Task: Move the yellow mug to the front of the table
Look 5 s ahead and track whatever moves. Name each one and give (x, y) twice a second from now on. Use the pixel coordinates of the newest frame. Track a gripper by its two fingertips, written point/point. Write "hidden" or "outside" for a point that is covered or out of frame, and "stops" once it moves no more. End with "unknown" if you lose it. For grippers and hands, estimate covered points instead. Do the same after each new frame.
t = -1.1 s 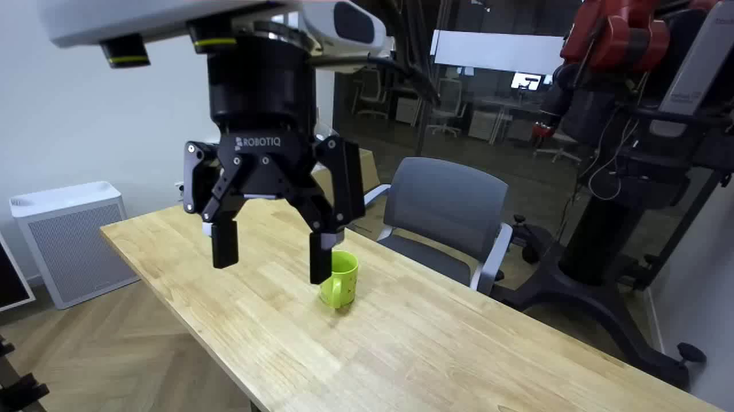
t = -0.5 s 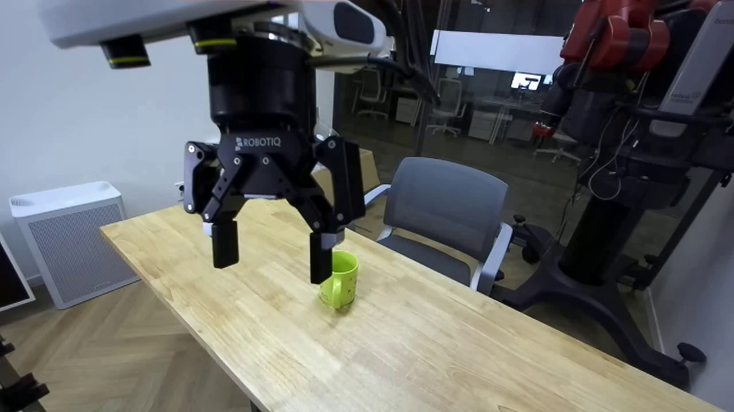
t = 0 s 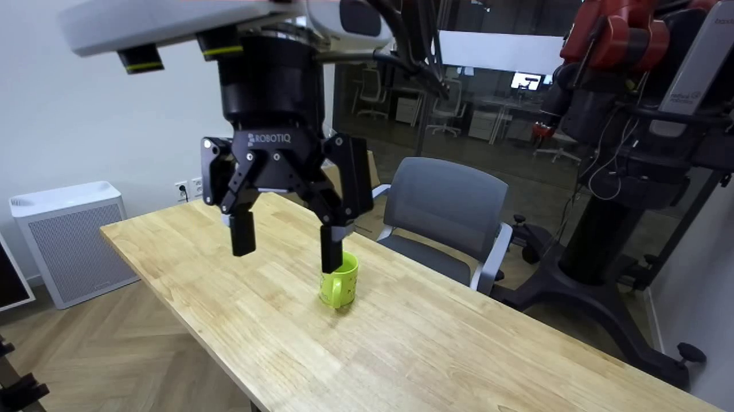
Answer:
gripper: (333, 267)/(251, 253) (411, 209)/(350, 191) (409, 224)/(360, 208) (410, 226)/(363, 212) (380, 225)/(343, 215) (375, 234)/(340, 225) (366, 253)/(332, 243) (369, 267)/(334, 256) (367, 279)/(336, 268) (357, 283)/(345, 278) (350, 280)/(346, 279)

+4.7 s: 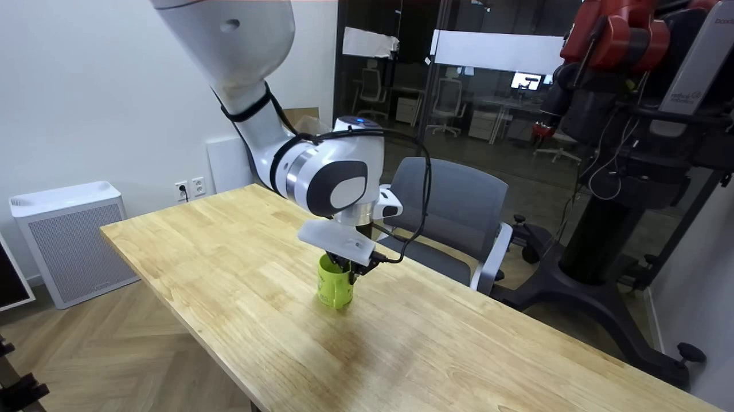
yellow-green mug: (336, 280) (331, 282) (321, 284) (293, 289) (279, 293) (267, 298) (257, 302) (256, 305) stops
gripper: (353, 281)/(346, 279) (350, 280)/(346, 279) (339, 283)/(336, 281) (312, 287)/(309, 286) (274, 297)/(271, 294) (247, 316)/(243, 308) (250, 321)/(243, 304) (250, 321)/(243, 304) (252, 323)/(243, 302) (271, 329)/(256, 293) (288, 334)/(277, 298)

